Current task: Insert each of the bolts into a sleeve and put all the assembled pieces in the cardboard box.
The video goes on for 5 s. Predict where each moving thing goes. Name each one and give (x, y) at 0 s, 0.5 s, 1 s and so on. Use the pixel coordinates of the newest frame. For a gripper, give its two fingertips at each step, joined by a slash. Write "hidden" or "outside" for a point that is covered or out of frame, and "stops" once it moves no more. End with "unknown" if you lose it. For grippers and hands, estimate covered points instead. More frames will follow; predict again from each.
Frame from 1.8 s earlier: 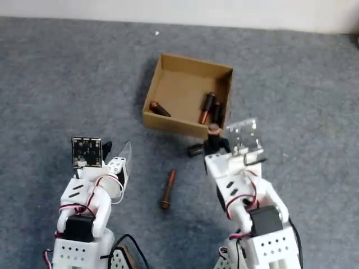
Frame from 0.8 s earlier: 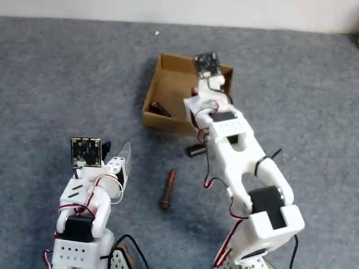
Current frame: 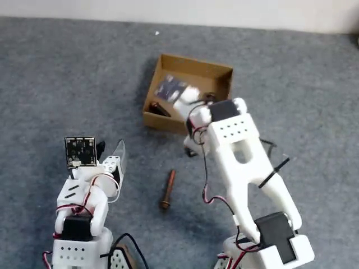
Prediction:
black sleeve: (196, 150) hidden hidden hidden hidden hidden hidden (214, 152) (232, 147) (239, 145) (239, 146)
left gripper: (104, 141)/(123, 140) (104, 141)/(123, 140) (104, 141)/(123, 140) (104, 141)/(123, 140) (104, 141)/(123, 140) (104, 143)/(123, 142) (105, 148)/(123, 149) (105, 154)/(123, 155) (132, 169)/(149, 176) (153, 180)/(169, 190) (162, 183)/(168, 186)
right gripper: (197, 127)/(210, 117) (195, 151)/(197, 137) (194, 149)/(196, 135) (195, 146)/(197, 134) (196, 144)/(197, 134) (199, 145)/(201, 136) (204, 151)/(211, 144) (210, 156)/(220, 152) (227, 150)/(238, 149) (233, 148)/(245, 148) (233, 149)/(245, 149)

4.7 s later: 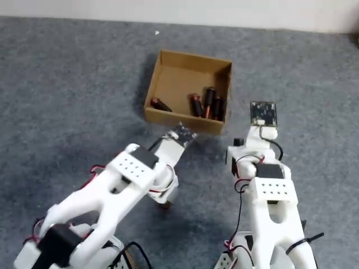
copper bolt: (168, 189) (159, 176) (131, 158) (122, 155) (125, 156) (125, 156) (125, 156) (125, 156) hidden hidden hidden
left gripper: (160, 184)/(175, 194) (156, 174)/(163, 177) (128, 159)/(134, 157) (117, 157)/(121, 151) (111, 149)/(122, 141) (110, 141)/(124, 144) (116, 143)/(125, 151) (123, 147)/(125, 159) (128, 146)/(128, 158) (131, 142)/(133, 150) (130, 136)/(134, 141)

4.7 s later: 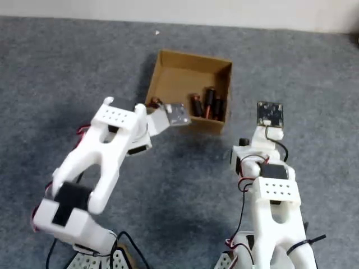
copper bolt: hidden hidden hidden (156, 112) (165, 117) (175, 125) (186, 132) (189, 149) (201, 155) (210, 157) (210, 157)
black sleeve: (244, 146) (242, 143) (227, 144) (201, 150) (196, 152) (195, 154) (194, 155) (194, 156) (203, 156) (210, 156) (210, 156)
left gripper: (133, 141)/(135, 147) (129, 133)/(133, 136) (136, 121)/(143, 123) (152, 108)/(160, 108) (164, 111)/(172, 111) (174, 118)/(182, 118) (185, 124)/(192, 125) (187, 141)/(197, 142) (169, 140)/(188, 144) (147, 139)/(168, 143) (125, 142)/(137, 144)
right gripper: (237, 148)/(250, 149) (235, 145)/(248, 146) (219, 147)/(233, 146) (195, 152)/(207, 148) (189, 154)/(201, 149) (188, 155)/(200, 150) (187, 156)/(199, 151) (188, 156)/(200, 151) (197, 153)/(209, 149) (203, 151)/(216, 148) (203, 151)/(216, 148)

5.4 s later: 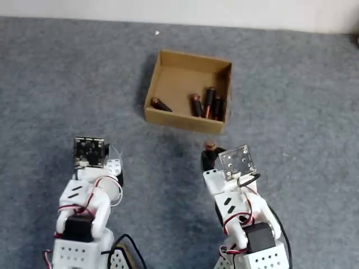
copper bolt: (210, 157) (210, 144) (197, 102) (188, 90) (186, 95) (175, 99) (169, 101) stops
black sleeve: (210, 156) (210, 143) (197, 101) (188, 89) (186, 94) (176, 100) (170, 103) stops
left gripper: (108, 145)/(112, 145) (105, 148)/(109, 149) (105, 151)/(108, 151) (105, 151)/(108, 152) (105, 151)/(108, 152) (105, 151)/(108, 152) (105, 151)/(108, 152) (105, 151)/(108, 152) (105, 151)/(108, 152) (105, 155)/(108, 155) (105, 175)/(108, 175)
right gripper: (203, 151)/(216, 148) (203, 138)/(216, 134) (190, 100)/(203, 96) (181, 90)/(193, 86) (180, 92)/(196, 88) (189, 98)/(205, 93) (204, 128)/(214, 126) (208, 149)/(213, 147) (223, 151)/(228, 150) (229, 165)/(233, 165) (228, 183)/(232, 182)

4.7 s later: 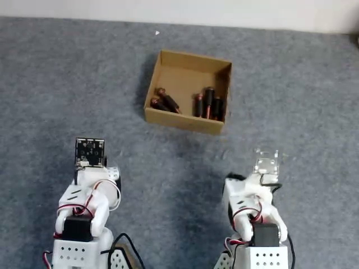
left gripper: (104, 157)/(108, 157) (105, 187)/(109, 187) stops
right gripper: (229, 174)/(233, 174) (228, 189)/(232, 188) stops

